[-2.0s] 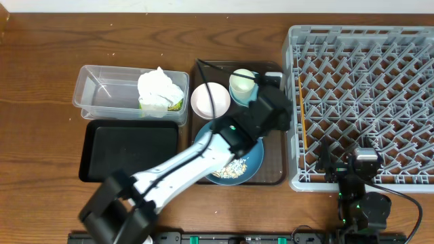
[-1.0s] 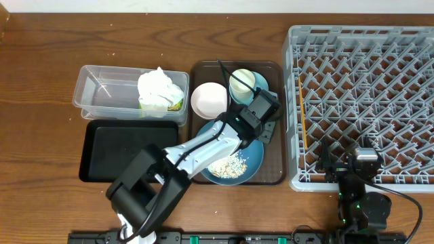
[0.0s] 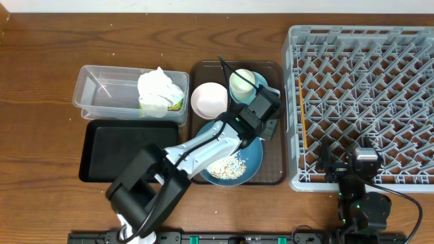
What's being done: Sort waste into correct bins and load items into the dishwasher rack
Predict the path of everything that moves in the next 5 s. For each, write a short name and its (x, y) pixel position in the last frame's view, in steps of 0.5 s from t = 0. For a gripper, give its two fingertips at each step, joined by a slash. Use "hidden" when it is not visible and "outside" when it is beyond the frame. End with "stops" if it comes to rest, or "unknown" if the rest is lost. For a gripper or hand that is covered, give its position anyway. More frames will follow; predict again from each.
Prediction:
small crumpled white napkin: hidden (263, 114) (208, 82) (180, 80) (175, 85) (168, 91) stops
robot's left gripper: (265, 118)/(266, 119) (262, 103)/(263, 104) (180, 61)/(181, 61) (157, 81)/(158, 81) (144, 85)/(144, 85) (136, 88)/(137, 88) (134, 92)/(143, 90) (196, 119)/(200, 119) (248, 163)/(257, 166) (257, 156)/(265, 159) (259, 153)/(267, 156)

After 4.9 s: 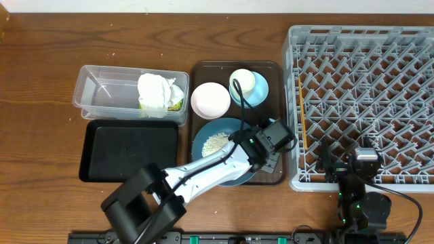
small crumpled white napkin: (171, 92) (171, 92) (171, 92) (171, 92) (171, 92) (171, 92) (171, 91) (171, 86) (171, 81) stops
large dark blue plate: (227, 152) (227, 152) (229, 144) (234, 148) (225, 146) (209, 138) (178, 124) (166, 127) (153, 129) (145, 121) (136, 113)
rice and food scraps: (223, 156) (223, 156) (224, 145) (230, 149) (221, 148) (206, 139) (176, 127) (162, 133) (149, 140) (141, 138) (132, 136)
robot's left gripper: (258, 153)/(266, 157) (258, 156)/(264, 158) (258, 156)/(260, 156) (265, 163)/(265, 163) (250, 167)/(251, 167) (247, 152)/(247, 152) (210, 124)/(210, 124) (186, 116)/(186, 115) (173, 111)/(173, 111) (158, 106)/(159, 106) (141, 100)/(141, 99)

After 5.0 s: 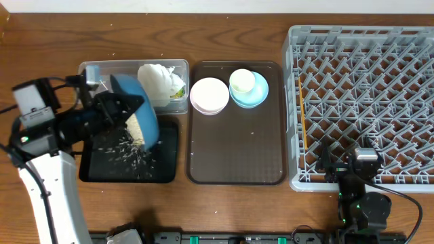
large dark blue plate: (136, 113) (126, 111) (123, 111) (119, 111) (121, 112) (146, 116) (176, 125) (210, 136) (224, 142) (225, 145) (227, 148)
rice and food scraps: (132, 136) (122, 152) (124, 152) (127, 152) stops
robot's left gripper: (141, 100)/(141, 99) (129, 101)/(129, 100) (117, 103)/(117, 103) (114, 104)/(114, 103) (113, 103)/(113, 103) (146, 108)/(146, 108) (208, 130)/(209, 130) (257, 149)/(258, 149) (251, 148)/(254, 149) (245, 143)/(248, 144) (171, 88)/(174, 88)

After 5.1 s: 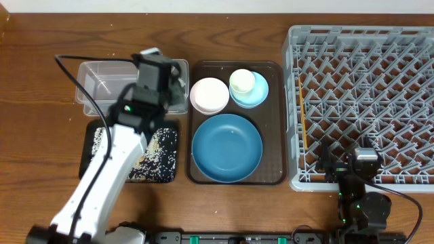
robot's left gripper: (163, 83)/(166, 82) (153, 91)/(154, 91) (153, 99)/(155, 98) (143, 99)/(144, 99) (148, 88)/(149, 88) (161, 93)/(161, 93) (156, 86)/(157, 86) (158, 88)/(159, 88) (155, 93)/(156, 93) (156, 84)/(157, 84) (162, 96)/(162, 96)

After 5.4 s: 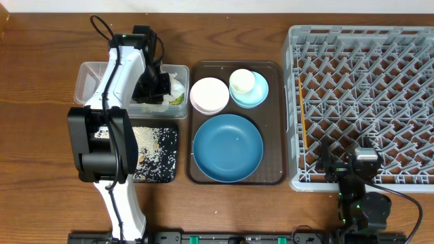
robot's left gripper: (159, 103)/(159, 103) (156, 107)/(159, 106) (148, 72)/(158, 70) (201, 72)/(214, 70) (104, 67)/(128, 54) (33, 92)/(58, 66) stops
robot's right gripper: (324, 138)/(363, 138) (324, 138)/(363, 138) (324, 138)/(363, 138) (324, 138)/(363, 138) (324, 138)/(363, 138) (323, 137)/(360, 138) (333, 123)/(369, 128) (294, 57)/(321, 67) (240, 79)/(245, 78) (229, 91)/(237, 88) (229, 88)/(233, 86)

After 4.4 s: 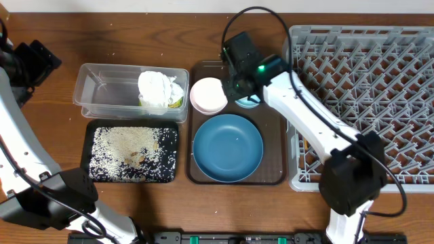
white cup: hidden hidden hidden hidden (278, 39) (280, 44) (282, 52) (285, 52) (297, 46) (305, 50) (309, 61)
robot's right gripper: (230, 89)/(238, 86) (228, 88)/(234, 85) (233, 89)/(235, 88) (235, 87)/(235, 87) (253, 54)/(253, 54) (301, 32)/(301, 32) (293, 47)/(293, 47) (300, 48)/(300, 48) (302, 52)/(302, 52) (311, 65)/(311, 65) (319, 72)/(324, 75)

